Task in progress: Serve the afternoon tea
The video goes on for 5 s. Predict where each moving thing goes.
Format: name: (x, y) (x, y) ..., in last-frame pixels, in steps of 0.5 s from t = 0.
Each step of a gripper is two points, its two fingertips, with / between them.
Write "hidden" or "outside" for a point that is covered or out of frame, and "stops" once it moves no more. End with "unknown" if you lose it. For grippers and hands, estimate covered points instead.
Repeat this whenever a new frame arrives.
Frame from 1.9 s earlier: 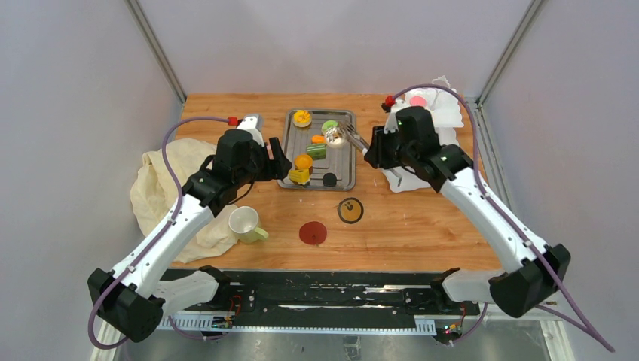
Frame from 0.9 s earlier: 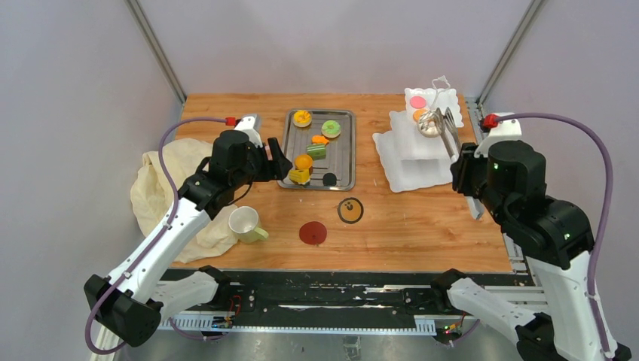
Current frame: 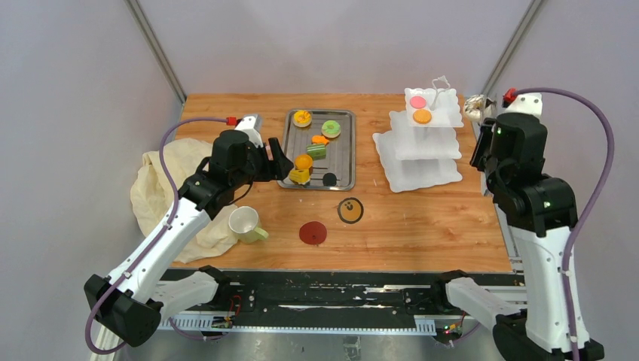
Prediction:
metal serving tongs: (484, 148) (467, 134) (470, 133) (472, 133) (472, 133) (427, 131) (388, 162) (367, 183) (358, 186) (362, 180) (358, 181)
white iced donut: (476, 107) (449, 104) stops
robot's right gripper: (482, 145)/(493, 147) (462, 134)/(471, 136) (457, 129)/(466, 131) (456, 129)/(471, 132) (467, 136)/(478, 137) (422, 137)/(429, 134) (385, 168)/(391, 165) (364, 188)/(370, 186) (355, 193)/(360, 191) (362, 182)/(367, 180) (357, 184)/(365, 181)

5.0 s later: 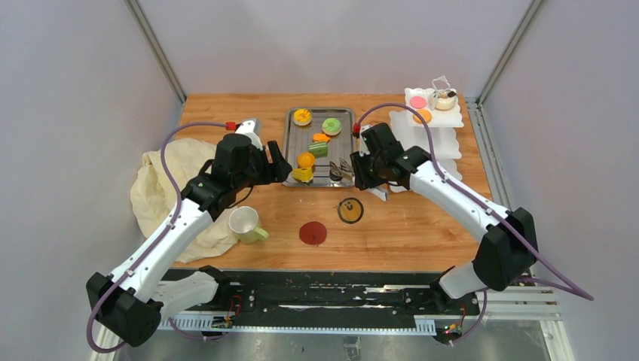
metal serving tongs: (358, 180) (354, 185) (354, 186) (355, 186) (368, 176) (404, 162) (415, 160) (416, 157) (419, 160) (391, 175) (363, 189)
black round cookie: (335, 175) (335, 175) (336, 172) (337, 171) (346, 150) (388, 131) (403, 133) stops
robot's right gripper: (357, 184)/(365, 181) (350, 189)/(360, 184) (353, 191)/(363, 185) (353, 191)/(362, 186) (366, 178)/(376, 173) (401, 163)/(412, 162) (412, 162)/(423, 162) (411, 157)/(425, 158) (416, 160)/(426, 162) (409, 179)/(416, 178) (362, 195)/(368, 192)

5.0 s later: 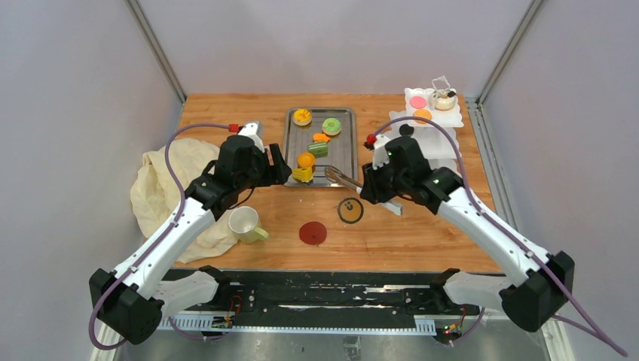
metal serving tongs: (363, 189) (344, 184) (334, 183) (334, 184) (349, 184) (357, 183) (356, 183) (355, 180) (350, 177) (359, 176) (400, 182)
yellow cake slice: (303, 175) (302, 175) (300, 175) (301, 174) (318, 172) (327, 169) (327, 166) (326, 166) (324, 166) (331, 162) (372, 157)
robot's right gripper: (362, 195)/(367, 192) (340, 188)/(347, 185) (331, 189)/(339, 186) (333, 187)/(335, 186) (351, 187)/(354, 186) (355, 186)/(362, 184) (354, 189)/(364, 186) (353, 185)/(364, 182) (349, 180)/(355, 179) (355, 176)/(362, 174) (396, 187)/(404, 185)

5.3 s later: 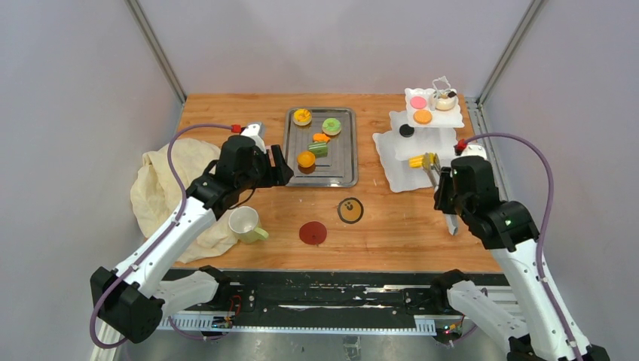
metal serving tongs: (441, 193) (462, 185) (472, 164) (455, 157) (451, 156) (452, 159) (452, 180) (407, 198) (373, 178) (357, 156) (346, 138)
yellow cake slice: (418, 162) (448, 152) (459, 133) hidden hidden hidden hidden hidden hidden hidden hidden
robot's left gripper: (272, 173)/(292, 171) (272, 171)/(292, 170) (273, 172)/(293, 171) (272, 172)/(292, 171) (271, 172)/(292, 170) (271, 172)/(292, 170) (270, 171)/(291, 169) (268, 171)/(289, 169) (259, 171)/(281, 168) (257, 170)/(279, 167) (262, 172)/(284, 170)
robot's right gripper: (438, 195)/(447, 195) (460, 187)/(469, 190) (469, 164)/(477, 167) (449, 157)/(456, 160) (443, 151)/(453, 155) (447, 153)/(455, 156) (447, 182)/(454, 184) (409, 200)/(414, 198) (370, 187)/(375, 184) (352, 153)/(358, 151) (345, 138)/(352, 136)

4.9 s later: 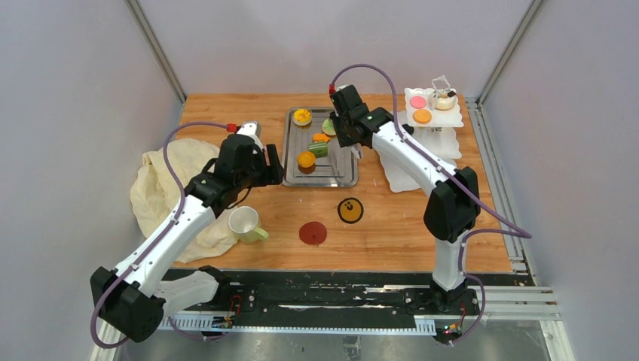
metal serving tongs: (346, 139) (345, 137) (344, 135) (343, 136) (344, 137) (348, 140) (352, 139) (357, 155) (398, 177) (421, 183) (423, 179)
green iced donut: (332, 126) (331, 126) (330, 126) (329, 125) (329, 124) (332, 128) (332, 122) (327, 132) (373, 145) (403, 149) (410, 146)
robot's right gripper: (344, 140)/(350, 138) (348, 135)/(356, 133) (343, 135)/(353, 134) (343, 141)/(352, 141) (343, 142)/(351, 142) (346, 146)/(350, 146) (350, 142)/(355, 142) (355, 160)/(360, 160) (397, 191)/(402, 191) (422, 188)/(427, 190) (420, 180)/(425, 182)

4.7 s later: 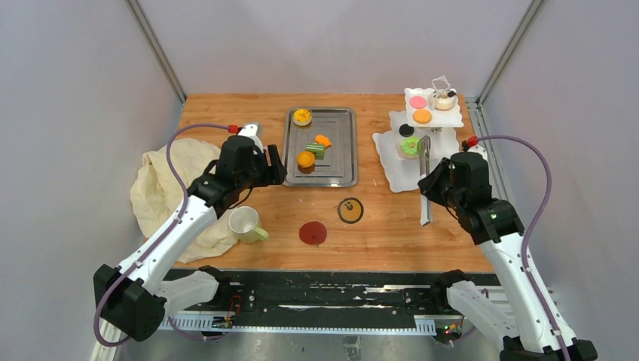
metal serving tongs: (424, 180) (422, 179) (427, 180) (430, 189) (387, 195) (358, 185) (345, 167) (340, 166) (337, 164) stops
robot's left gripper: (265, 172)/(285, 170) (266, 171)/(286, 170) (266, 171)/(286, 170) (266, 171)/(287, 169) (265, 176)/(285, 173) (260, 186)/(281, 183) (259, 187)/(280, 186) (261, 187)/(283, 187) stops
robot's right gripper: (422, 182)/(427, 185) (419, 180)/(424, 182) (424, 182)/(432, 186) (426, 192)/(433, 194) (376, 211)/(381, 208) (355, 184)/(363, 181) (343, 169)/(352, 165) (339, 170)/(349, 165) (337, 168)/(348, 164) (335, 167)/(344, 163) (336, 167)/(342, 163)

